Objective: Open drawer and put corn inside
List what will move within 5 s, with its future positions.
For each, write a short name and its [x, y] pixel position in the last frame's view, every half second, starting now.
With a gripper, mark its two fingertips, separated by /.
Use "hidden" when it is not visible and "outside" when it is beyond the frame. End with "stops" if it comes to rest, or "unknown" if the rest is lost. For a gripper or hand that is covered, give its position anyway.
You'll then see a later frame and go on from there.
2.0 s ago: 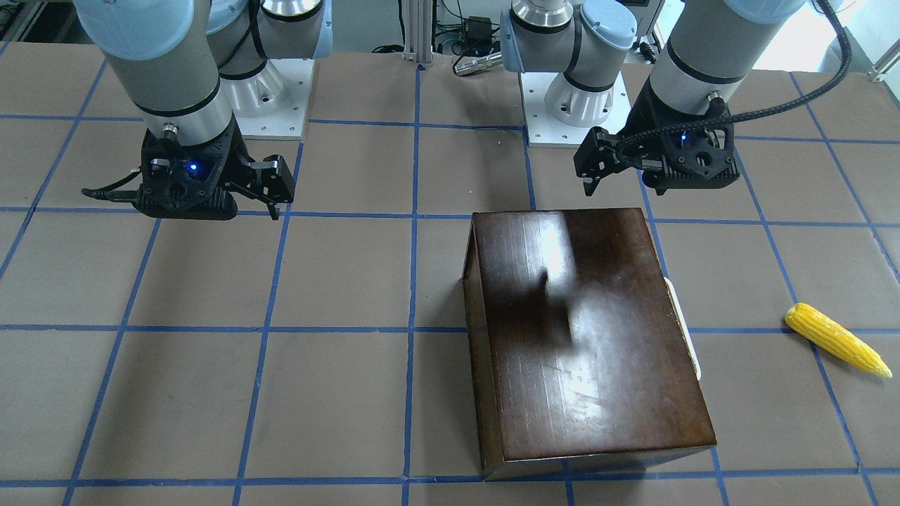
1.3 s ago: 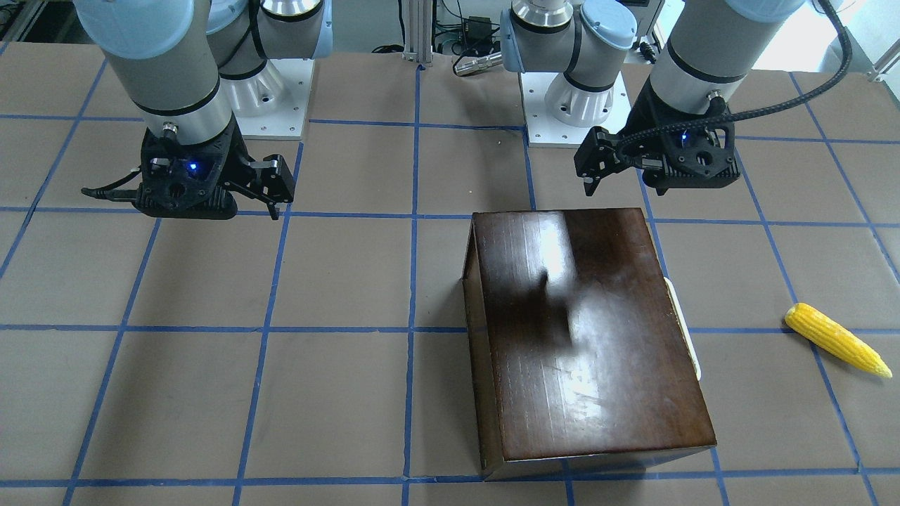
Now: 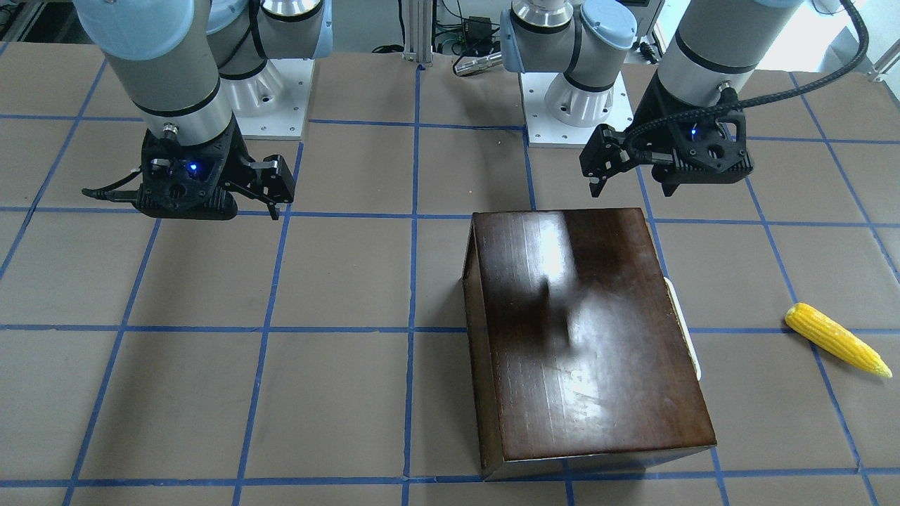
wooden drawer with white handle: [593, 337] [593, 337] [593, 337] [593, 337] [593, 337] [593, 337] [593, 337] [593, 337] [595, 337] [604, 337] [613, 336]
robot's left gripper: [660, 193]/[595, 194] [702, 212]/[638, 217] [782, 236]/[724, 235] [783, 285]/[732, 276] [750, 326]/[709, 314] [732, 342]/[695, 327] [717, 343]/[683, 328] [711, 343]/[678, 329] [703, 346]/[671, 332] [705, 346]/[673, 333] [719, 344]/[684, 332]

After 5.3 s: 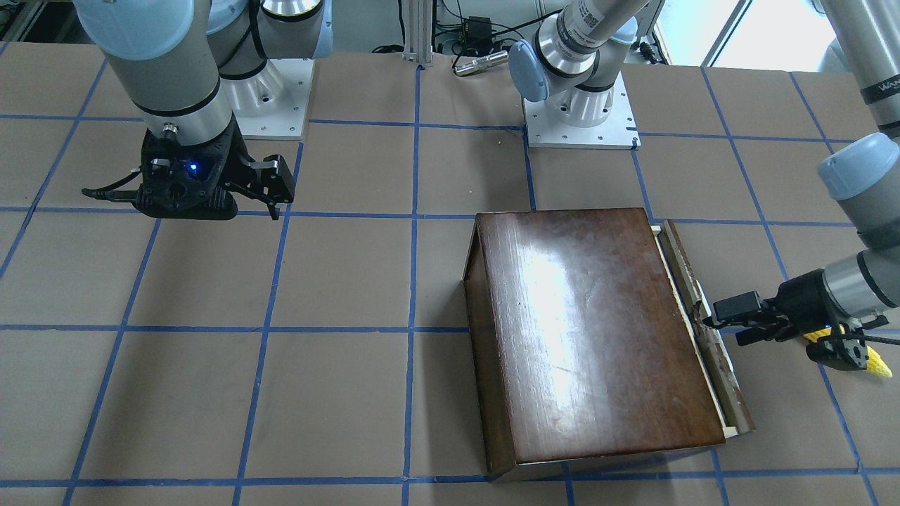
wooden drawer with white handle: [619, 336] [632, 335] [646, 334] [658, 332] [671, 331] stops
robot's left gripper: [733, 340]/[698, 329] [744, 338]/[710, 328] [765, 337]/[727, 325] [783, 334]/[743, 321] [796, 331]/[754, 318] [813, 329]/[769, 315] [858, 301]/[815, 297] [864, 296]/[827, 307] [850, 311]/[821, 331] [831, 318]/[805, 339] [821, 322]/[804, 337]

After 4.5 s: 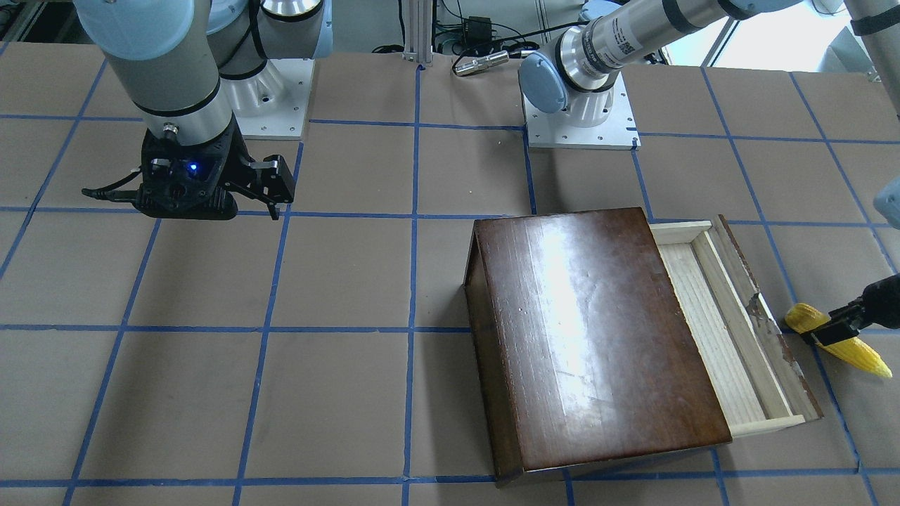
yellow corn cob: [837, 339] [844, 340] [859, 337] [889, 324] [868, 316] [807, 318] [744, 322] [723, 325] [725, 331] [726, 337] [727, 340]
robot's left gripper: [832, 318]/[805, 339] [822, 322]/[803, 337] [839, 322]/[824, 332] [885, 311]/[865, 317] [866, 295]/[848, 296] [783, 297]/[764, 295] [734, 294]/[717, 292] [718, 298]/[702, 296] [729, 316]/[700, 313] [758, 306]/[701, 300] [751, 267]/[683, 267]

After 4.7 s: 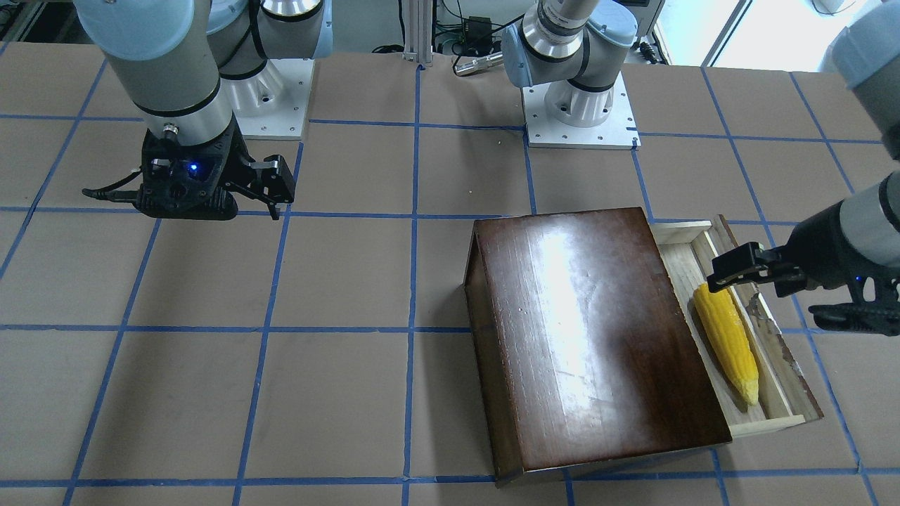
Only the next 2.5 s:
robot's left gripper: [770, 290]/[708, 286] [710, 251]/[638, 250] [642, 226]/[573, 225] [617, 221]/[551, 218] [629, 211]/[565, 208] [633, 208]/[570, 206]

